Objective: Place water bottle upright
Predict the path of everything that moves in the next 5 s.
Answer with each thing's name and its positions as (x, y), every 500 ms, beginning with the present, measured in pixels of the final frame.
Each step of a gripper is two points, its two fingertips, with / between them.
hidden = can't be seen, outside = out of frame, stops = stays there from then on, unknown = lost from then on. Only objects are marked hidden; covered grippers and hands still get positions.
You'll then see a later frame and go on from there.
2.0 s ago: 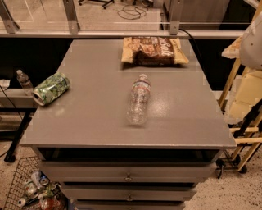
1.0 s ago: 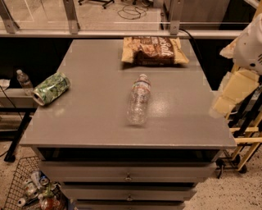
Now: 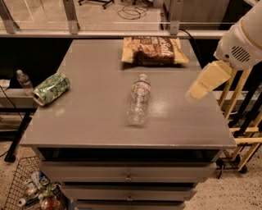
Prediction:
robot gripper with yellow fingers: (189, 98)/(216, 55) (167, 90)/(202, 54) (145, 81)/(188, 54) (129, 73)/(179, 55) (126, 72)/(177, 57) (124, 76)/(176, 64) (123, 88)/(176, 80) (122, 92)/(175, 88) (118, 96)/(171, 89) (114, 96)/(167, 91) (109, 97)/(161, 90)

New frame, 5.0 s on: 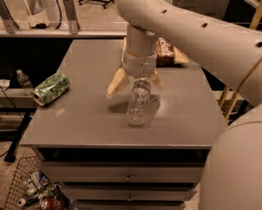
clear plastic water bottle: (139, 100) (136, 102) (136, 100) (140, 96) (145, 90) (144, 83) (143, 80) (138, 77) (132, 73) (130, 72) (130, 72)
robot gripper with yellow fingers: (109, 97)/(161, 90) (116, 100)/(151, 94) (123, 100)/(146, 93) (127, 96)/(146, 89) (130, 87)/(143, 80) (130, 81)/(141, 73) (129, 79)/(140, 71) (125, 76)/(135, 67) (121, 73)/(131, 63) (120, 73)/(128, 63) (120, 73)/(128, 63)

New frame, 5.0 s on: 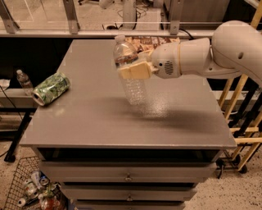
clear plastic water bottle: (130, 72) (131, 71) (133, 72) (133, 72) (135, 73) (135, 75) (135, 77) (136, 77) (135, 77) stops
robot gripper with yellow fingers: (120, 73)/(128, 63) (121, 74)/(129, 62) (122, 75)/(131, 62) (123, 75)/(131, 63) (125, 77)/(133, 64) (126, 79)/(133, 66) (126, 80)/(133, 67) (127, 81)/(134, 68) (126, 82)/(134, 68) (124, 83)/(133, 67) (123, 84)/(132, 66)

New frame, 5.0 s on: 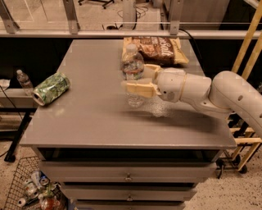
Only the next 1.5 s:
robot gripper with yellow fingers: (123, 84)/(132, 66) (122, 98)/(140, 56) (129, 99)/(149, 55) (134, 98)/(154, 55)

